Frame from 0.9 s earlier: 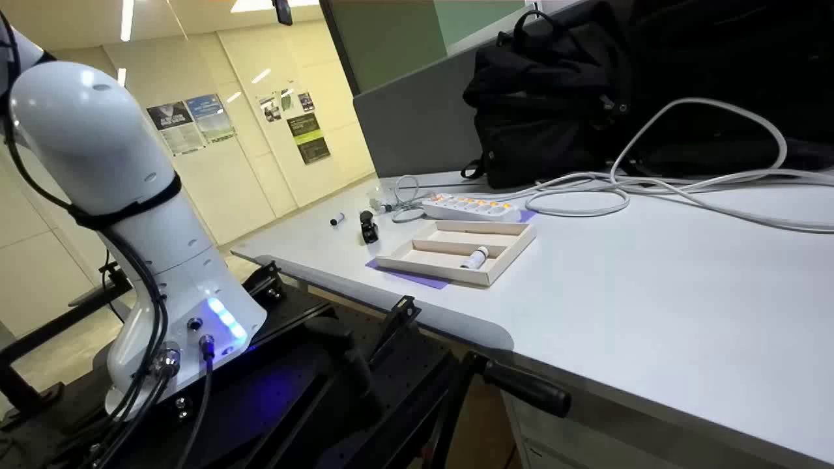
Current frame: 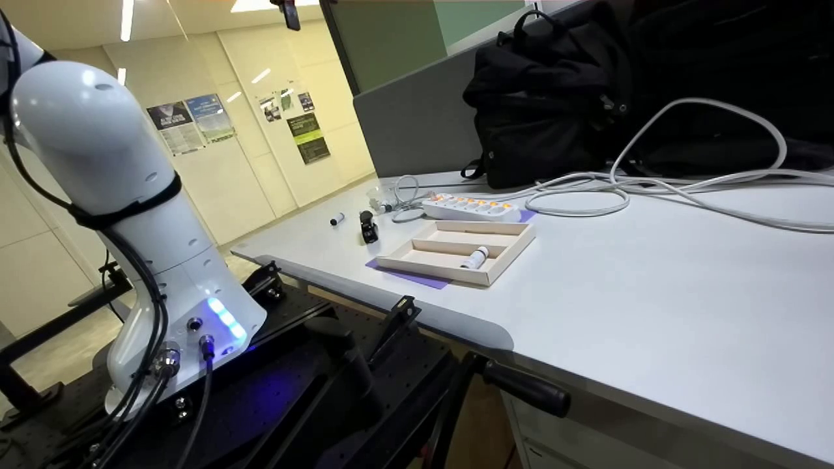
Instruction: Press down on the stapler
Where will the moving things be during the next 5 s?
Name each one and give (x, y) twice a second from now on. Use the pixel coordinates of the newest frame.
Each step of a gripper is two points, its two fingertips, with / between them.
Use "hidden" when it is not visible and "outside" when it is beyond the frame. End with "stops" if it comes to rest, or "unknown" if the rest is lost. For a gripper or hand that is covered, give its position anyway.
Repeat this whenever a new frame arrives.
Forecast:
black robot gripper: (296, 30)/(336, 16) (306, 72)/(344, 58) (316, 115)/(352, 100) (327, 150)/(357, 136) (338, 171)/(358, 163) (349, 192)/(359, 189) (358, 207)/(362, 206) (363, 211)/(367, 211) (363, 213)/(367, 213) stops

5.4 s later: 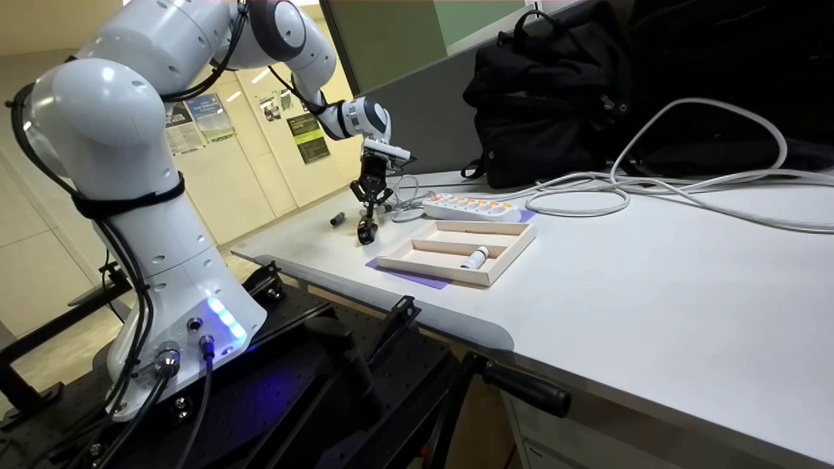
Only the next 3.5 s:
black robot gripper: (367, 219)/(371, 219) (359, 203)/(363, 203) (358, 205)/(362, 205) (359, 213)/(363, 213) (360, 217)/(364, 217) stops

